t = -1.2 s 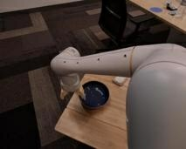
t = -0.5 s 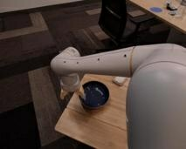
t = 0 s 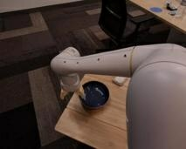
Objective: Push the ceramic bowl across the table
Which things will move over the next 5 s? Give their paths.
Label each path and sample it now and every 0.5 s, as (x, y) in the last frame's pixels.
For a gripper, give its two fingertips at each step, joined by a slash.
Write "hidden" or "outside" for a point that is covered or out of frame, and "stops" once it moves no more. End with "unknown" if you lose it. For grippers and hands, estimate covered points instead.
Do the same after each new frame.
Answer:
robot gripper: (62, 99)/(85, 100) (62, 99)/(85, 100) (62, 99)/(85, 100) (62, 99)/(85, 100) (62, 99)/(85, 100) (66, 97)/(89, 98) (82, 91)/(103, 93) (95, 90)/(115, 92) (105, 94)/(125, 98) (115, 100)/(135, 105) (117, 103)/(137, 108)

